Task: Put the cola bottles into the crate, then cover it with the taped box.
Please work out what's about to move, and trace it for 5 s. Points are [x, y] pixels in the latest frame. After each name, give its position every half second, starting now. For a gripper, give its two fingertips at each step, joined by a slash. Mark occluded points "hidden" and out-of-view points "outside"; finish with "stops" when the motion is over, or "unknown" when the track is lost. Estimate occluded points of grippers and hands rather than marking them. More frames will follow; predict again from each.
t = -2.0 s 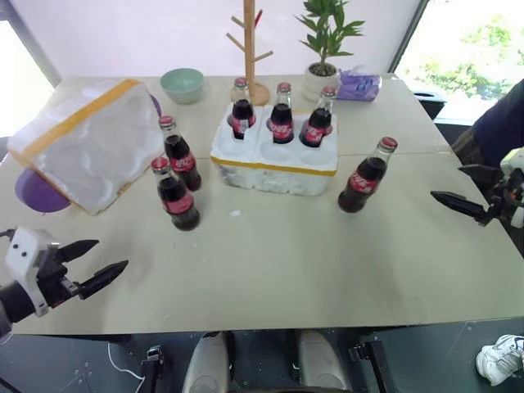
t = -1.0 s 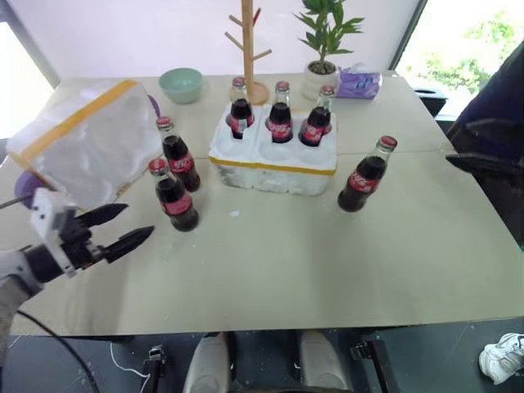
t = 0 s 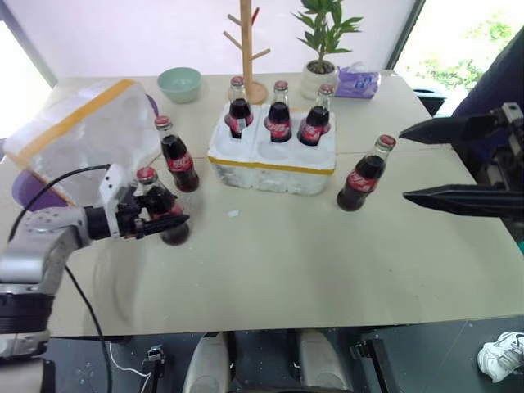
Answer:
glass cola bottle: [163, 208] [198, 100] [276, 100] [288, 126] [285, 139] stops
glass cola bottle: [179, 156] [187, 151] [187, 151] [186, 152] [182, 152] [184, 152] [183, 150] [183, 149] [193, 96] [227, 104] [241, 124]
glass cola bottle: [365, 178] [376, 178] [376, 178] [375, 177] [370, 176] [370, 176] [372, 176] [374, 176] [378, 178] [375, 177] [374, 177]
white foam box with yellow tape: [88, 144] [98, 137] [94, 136] [93, 136] [90, 139] [92, 139] [92, 137] [93, 135] [99, 133] [94, 135] [93, 135]
left gripper: [190, 216]/[169, 196] [235, 122]/[212, 95] [303, 112]/[286, 95] [308, 141]/[293, 122] [283, 148]/[268, 126] [205, 167]/[191, 147] [205, 164]/[190, 147] [206, 162]/[189, 147] [222, 118]/[204, 101] [249, 124]/[234, 108] [259, 132]/[243, 114]
right gripper: [402, 195]/[398, 136] [387, 184]/[390, 129] [383, 177]/[400, 134] [383, 169]/[406, 130] [376, 165]/[402, 131] [371, 171]/[397, 138] [370, 168]/[395, 136] [369, 166]/[393, 135] [371, 167]/[394, 136] [373, 169]/[400, 139] [380, 173]/[408, 144]

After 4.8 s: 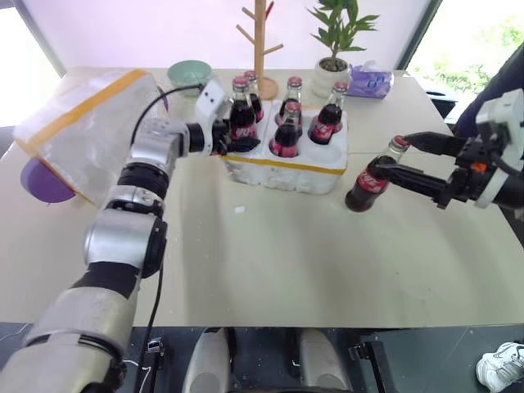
glass cola bottle: [242, 120] [239, 131] stops
glass cola bottle: [374, 177] [374, 177] [372, 177] [372, 177] [391, 149] [359, 134] [327, 132] [320, 140] stops
left gripper: [261, 142]/[249, 125] [255, 119]/[234, 97] [262, 175]/[255, 141] [267, 190]/[262, 153] [262, 182]/[252, 145] [256, 176]/[246, 140] [230, 175]/[217, 142] [196, 179]/[179, 147] outside [55, 188]/[36, 169] [62, 181]/[51, 167]
right gripper: [373, 168]/[402, 138] [391, 180]/[418, 153] [375, 200]/[406, 187] [357, 182]/[384, 172] [365, 155]/[390, 145] [336, 143]/[357, 132] [318, 143]/[338, 127] [344, 138]/[363, 108] [374, 121]/[383, 73] [369, 136]/[381, 85] [370, 146]/[385, 96]

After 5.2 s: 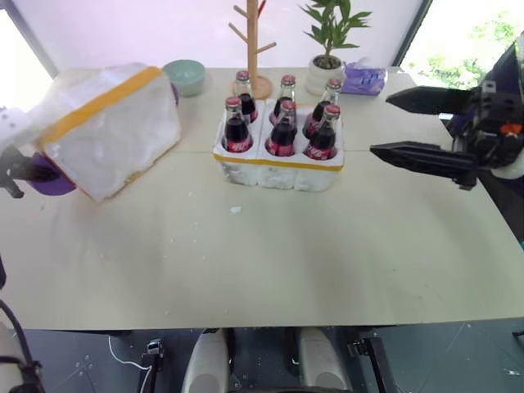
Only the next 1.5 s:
white foam box with yellow tape: [105, 130] [163, 24] [271, 68] [294, 102]
left gripper: [60, 176]/[51, 165] outside [224, 82]/[221, 70] [222, 99]/[218, 91]
right gripper: [369, 148]/[385, 100] [367, 150]/[385, 107] [380, 154]/[405, 117] [381, 155]/[408, 121]

